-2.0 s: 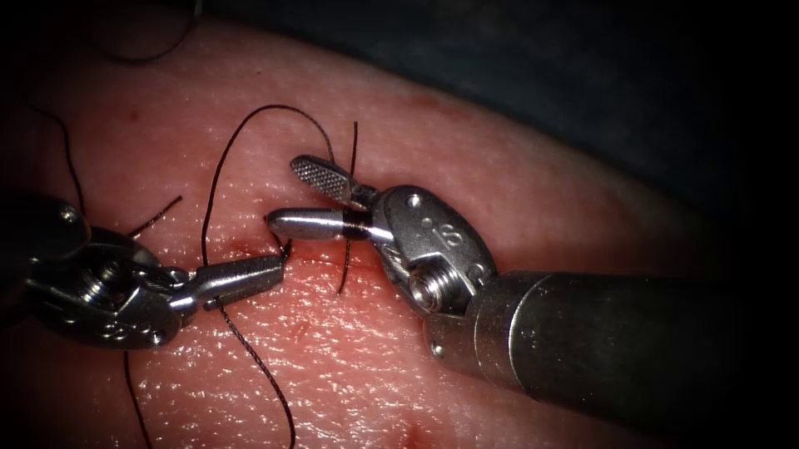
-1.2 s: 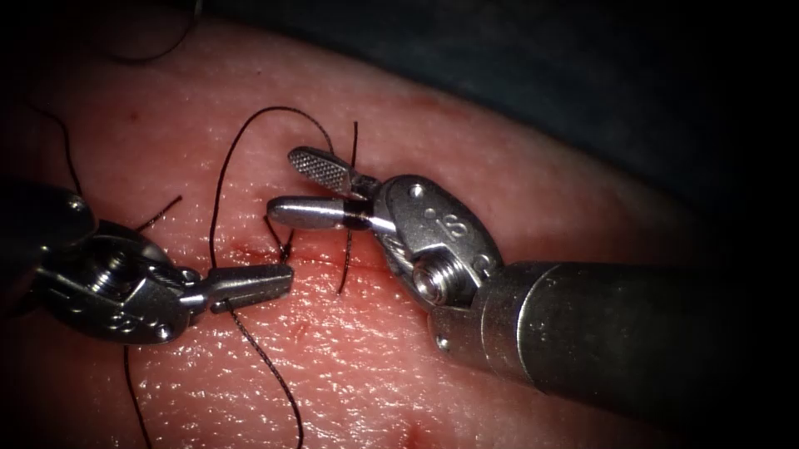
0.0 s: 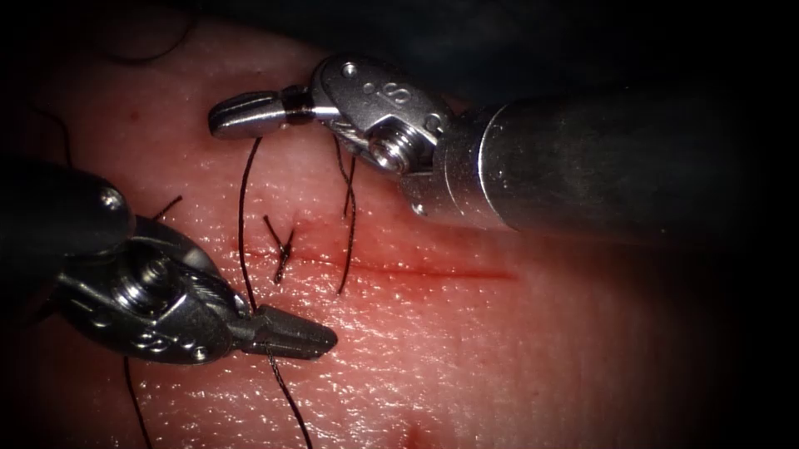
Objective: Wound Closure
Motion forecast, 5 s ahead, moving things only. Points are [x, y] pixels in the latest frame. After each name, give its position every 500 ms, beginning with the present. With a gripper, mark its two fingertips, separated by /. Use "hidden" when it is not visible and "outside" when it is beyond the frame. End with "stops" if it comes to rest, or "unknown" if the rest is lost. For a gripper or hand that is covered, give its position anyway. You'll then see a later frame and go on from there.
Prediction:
black suture thread: [232, 254] [232, 261] [208, 272] [193, 260] [200, 252] [212, 254] [225, 252] [228, 264] [234, 274] [237, 269] [235, 259]
left gripper: [336, 334]/[331, 345] [330, 337]/[325, 350] [277, 272]/[272, 284] [256, 174]/[250, 186] [266, 147]/[260, 162] [278, 156]/[273, 170] [298, 201]/[295, 216] [317, 261]/[314, 275] [312, 239]/[314, 250] [321, 207]/[324, 217] [317, 143]/[317, 155]
right gripper: [210, 116]/[212, 128] [198, 186]/[205, 197] [217, 254]/[226, 264] [236, 305]/[245, 315] [231, 256]/[236, 271] [217, 210]/[218, 227] [236, 100]/[228, 162] [246, 99]/[250, 174] [265, 188]/[277, 245] [266, 222]/[276, 272] [266, 254]/[279, 297]

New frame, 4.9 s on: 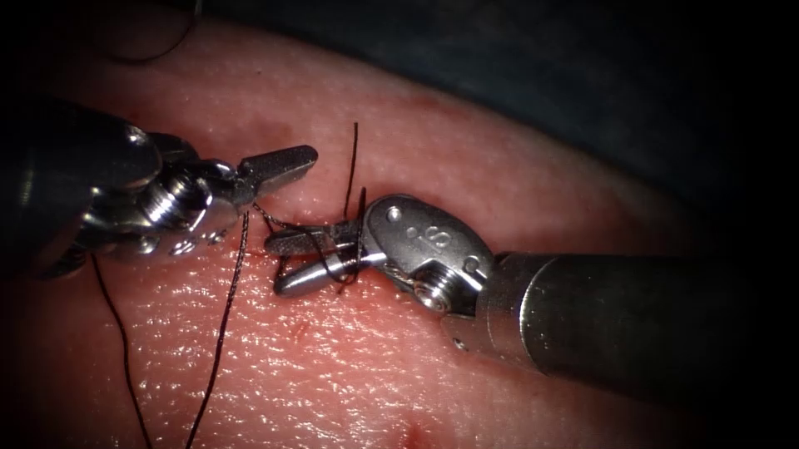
black suture thread: [235, 259] [235, 257] [241, 258] [250, 258] [261, 254] [267, 262] [273, 270] [280, 282] [275, 277] [265, 262] [264, 257]
left gripper: [313, 150]/[315, 161] [331, 117]/[328, 132] [330, 136]/[328, 150] [336, 168]/[334, 182] [353, 213]/[349, 227] [351, 239]/[348, 254] [350, 265]/[347, 280] [337, 284]/[337, 298] [335, 256]/[335, 271] [336, 226]/[336, 241] [336, 210]/[336, 225]
right gripper: [265, 244]/[276, 288] [273, 291]/[290, 333] [279, 248]/[290, 289] [286, 190]/[288, 226] [301, 126]/[290, 157] [314, 138]/[292, 178] [327, 150]/[294, 198] [352, 182]/[310, 217] [381, 185]/[331, 213] [385, 157]/[333, 182] [369, 144]/[333, 163]

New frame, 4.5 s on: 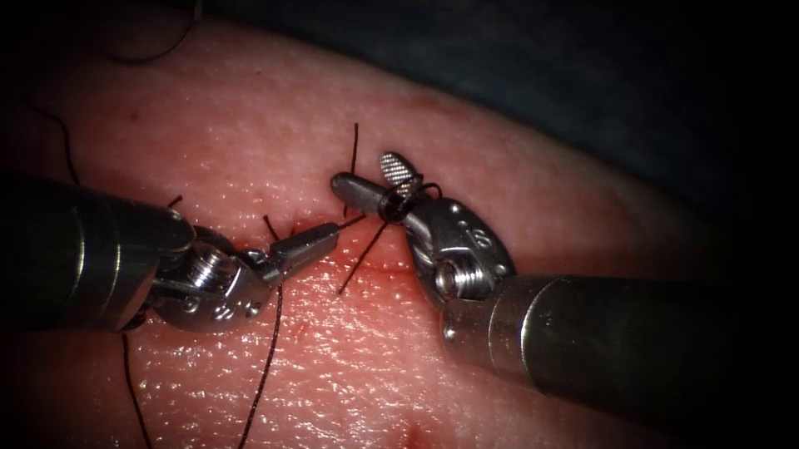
black suture thread: [265, 262] [264, 257] [263, 251] [262, 247] [260, 247] [262, 249] [260, 251] [262, 252] [264, 250] [267, 247] [270, 244]
left gripper: [336, 226]/[336, 241] [336, 210]/[336, 225] [336, 194]/[336, 209] [335, 179]/[335, 194] [328, 167]/[328, 183] [325, 156]/[324, 171] [329, 118]/[328, 133] [352, 52]/[352, 67] outside outside outside
right gripper: [385, 157]/[333, 182] [369, 144]/[333, 163] [354, 131]/[333, 143] [342, 123]/[333, 130] [341, 135]/[332, 142] [343, 144]/[334, 152] [338, 174]/[329, 181] [327, 222]/[316, 228] [325, 262]/[314, 268] [325, 299]/[314, 306] [326, 337]/[315, 343]

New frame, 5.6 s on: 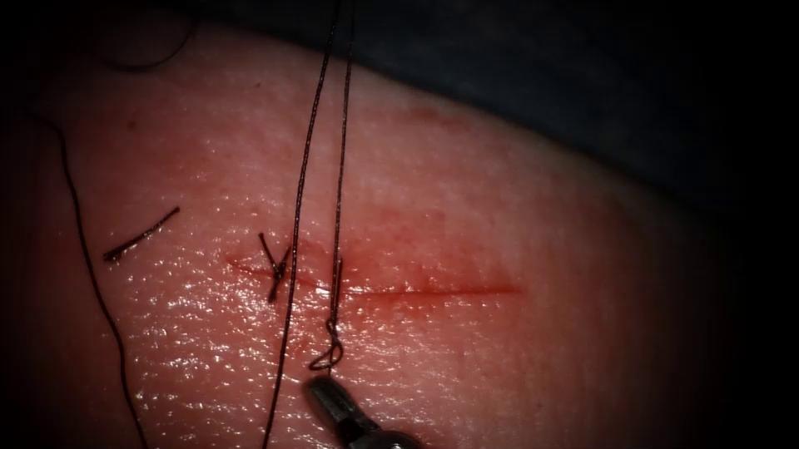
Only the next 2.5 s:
black suture thread: [267, 244] [265, 247] [267, 244] [260, 239] [253, 216] [250, 206]
right gripper: [318, 378]/[307, 385] [288, 425]/[277, 434] [293, 439]/[283, 446] outside outside outside

